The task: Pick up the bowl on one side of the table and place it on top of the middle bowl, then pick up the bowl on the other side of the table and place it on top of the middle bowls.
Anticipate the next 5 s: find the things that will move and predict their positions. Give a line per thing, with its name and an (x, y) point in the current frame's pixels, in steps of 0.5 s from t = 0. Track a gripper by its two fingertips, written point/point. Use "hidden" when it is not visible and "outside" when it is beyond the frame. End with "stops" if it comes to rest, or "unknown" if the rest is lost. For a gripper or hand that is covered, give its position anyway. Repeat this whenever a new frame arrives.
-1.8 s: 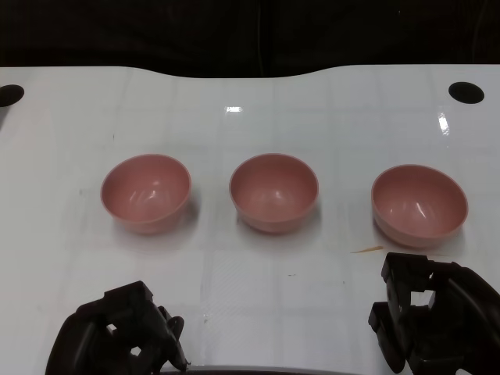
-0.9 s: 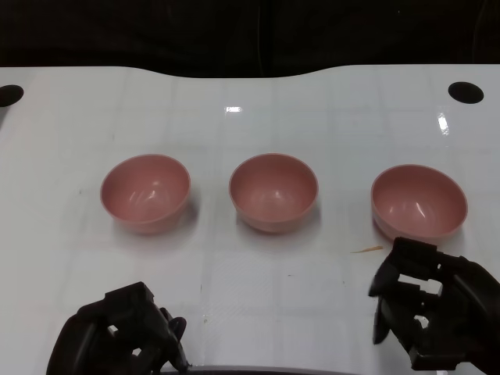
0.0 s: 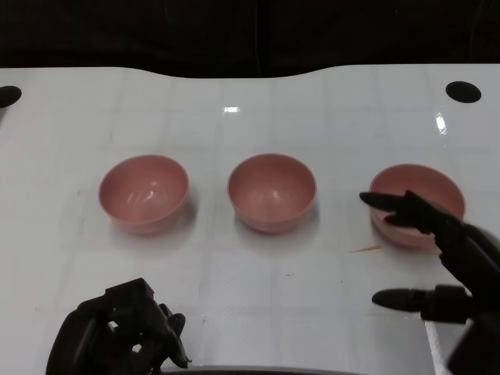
pink bowl: (419, 205) (419, 205) (419, 205) (419, 205) (418, 206) (405, 193) (376, 146) (335, 123) (286, 141) (280, 160) (274, 179)
left gripper: (182, 315)/(186, 366) (179, 316)/(184, 367) (177, 316)/(182, 367) (176, 316)/(182, 367) (177, 317)/(183, 368) (179, 318)/(185, 370) (182, 316)/(189, 367) (185, 315)/(192, 368) (190, 318)/(195, 372) (194, 321)/(198, 373) (199, 323)/(202, 373)
right gripper: (372, 298)/(360, 195) (374, 282)/(361, 174) (388, 275)/(373, 185) (398, 269)/(383, 197) (399, 266)/(385, 212) (385, 238)/(374, 203) (359, 199)/(353, 172) (325, 183)/(321, 158) (287, 198)/(280, 170) (283, 212)/(272, 184) (279, 226)/(264, 198)

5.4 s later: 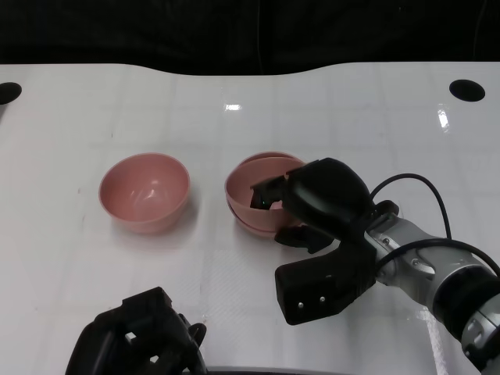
pink bowl: (270, 194) (267, 190) (265, 187) (263, 185) stops
left gripper: (202, 325)/(205, 373) (199, 323)/(203, 373) (195, 321)/(200, 373) (191, 319)/(196, 373) (186, 318)/(192, 372) (180, 316)/(188, 369) (180, 323)/(181, 342) (179, 316)/(169, 266) (163, 278)/(159, 187) (154, 263)/(158, 177) (151, 256)/(156, 201)
right gripper: (275, 237)/(258, 209) (274, 242)/(250, 197) (272, 247)/(243, 185) (275, 254)/(245, 183) (281, 263)/(252, 187) (292, 278)/(264, 200) (319, 309)/(290, 253) (350, 320)/(323, 311) (376, 319)/(362, 343) (380, 318)/(371, 341) (379, 316)/(370, 339)

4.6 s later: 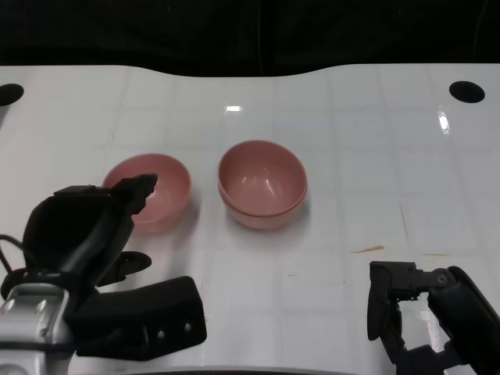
pink bowl: (145, 194) (140, 195) (142, 197) (168, 199) (171, 180) (186, 119) (214, 140) (242, 161) (265, 179) stops
left gripper: (152, 261)/(157, 177) (150, 254)/(156, 207) (148, 246)/(154, 229) (144, 232)/(149, 223) (142, 208)/(148, 199) (142, 149)/(149, 142) (175, 162)/(183, 153) (207, 174)/(218, 164) (233, 184)/(245, 173) (231, 191)/(243, 181) (232, 234)/(253, 164)
right gripper: (380, 316)/(372, 340) (379, 316)/(369, 339) (377, 316)/(367, 338) (376, 316)/(366, 339) (375, 315)/(365, 337) (373, 312)/(362, 334) (373, 312)/(362, 334) stops

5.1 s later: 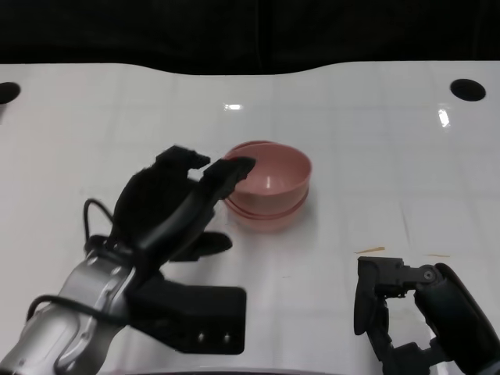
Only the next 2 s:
left gripper: (232, 243)/(255, 161) (219, 262)/(220, 141) (200, 303)/(204, 250) (171, 320)/(188, 313) (166, 327)/(180, 321)

